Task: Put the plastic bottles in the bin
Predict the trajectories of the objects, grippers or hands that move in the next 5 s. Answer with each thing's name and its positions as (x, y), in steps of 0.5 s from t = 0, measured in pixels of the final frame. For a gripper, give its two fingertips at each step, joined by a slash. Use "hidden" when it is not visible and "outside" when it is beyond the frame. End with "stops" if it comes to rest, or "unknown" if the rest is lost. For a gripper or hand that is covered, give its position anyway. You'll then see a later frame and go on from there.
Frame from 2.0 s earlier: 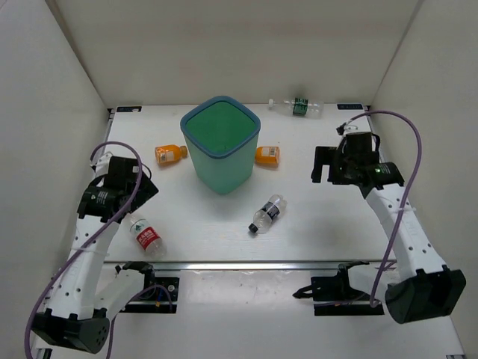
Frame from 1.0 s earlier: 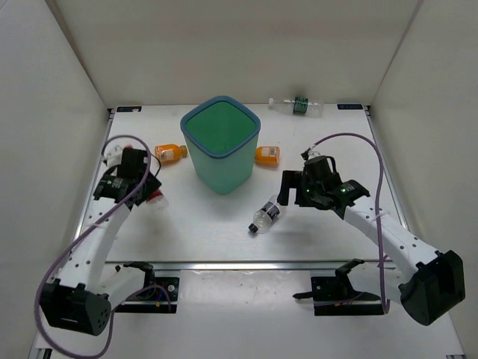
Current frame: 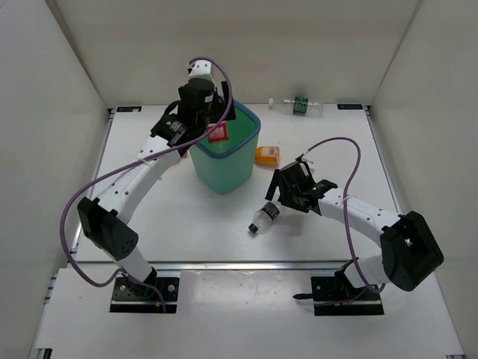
clear bottle with red label: (217, 132) (217, 152) (222, 148) stops
clear bottle with black label: (267, 214) (272, 201) (280, 180) (270, 103) (223, 130) hidden hidden hidden hidden hidden hidden
small orange bottle: (170, 154) (170, 154) (170, 154) (170, 154) (170, 154) (170, 154) (170, 155) (168, 158) (160, 148) (177, 61) (219, 96)
robot's left gripper: (205, 107)/(232, 105) (128, 129)/(156, 117) (133, 173)/(159, 163) (135, 178)/(159, 166) (145, 169)/(165, 157) (152, 149)/(171, 137) (154, 138)/(175, 138) (161, 162)/(181, 164) (153, 159)/(170, 159) (159, 81)/(181, 79) (202, 117)/(228, 120)
robot's right gripper: (268, 196)/(293, 205) (260, 200)/(284, 208) (272, 195)/(285, 199) (279, 78)/(296, 82) (208, 111)/(233, 103) (239, 90)/(271, 83) (275, 112)/(303, 111) (277, 123)/(304, 123) (291, 131)/(317, 133) (300, 145)/(326, 149) (305, 147)/(330, 155)

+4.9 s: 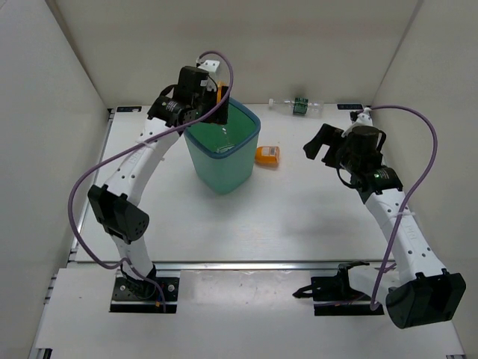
small orange bottle: (265, 156) (265, 156) (265, 156) (265, 156) (268, 156) (246, 129) (226, 106) hidden hidden hidden hidden
robot's left gripper: (204, 112)/(228, 116) (195, 123)/(221, 125) (128, 161)/(157, 154) (127, 191)/(155, 183) (126, 189)/(154, 182) (129, 184)/(156, 177) (129, 180)/(157, 173) (125, 177)/(153, 169) (121, 174)/(149, 166) (123, 178)/(150, 172) (120, 176)/(147, 170)
robot's right gripper: (306, 146)/(331, 154) (288, 158)/(310, 151) (273, 153)/(286, 137) (264, 157)/(273, 143) (265, 163)/(272, 157) (283, 119)/(296, 111) (224, 131)/(235, 118) (249, 114)/(268, 99) (297, 96)/(317, 84) (287, 108)/(303, 91) (286, 116)/(300, 98)

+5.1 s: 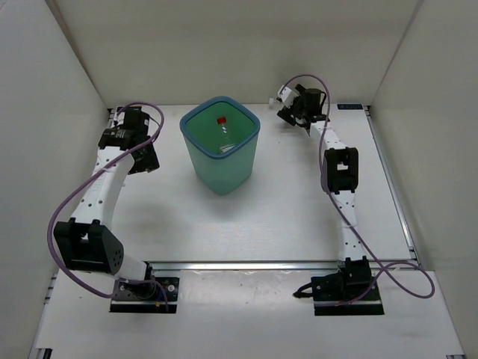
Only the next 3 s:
clear bottle with green label: (297, 107) (299, 105) (296, 61) (261, 73) (222, 123) (219, 137) (222, 138)
robot's left gripper: (120, 177)/(147, 170) (123, 178)/(149, 171) (127, 175)/(153, 166) (133, 180)/(160, 171) stops
robot's right gripper: (288, 114)/(301, 96) (293, 108)/(301, 97) (290, 66)/(301, 52) (221, 103)/(228, 85) (213, 118)/(223, 98) (309, 123)/(338, 131) unknown

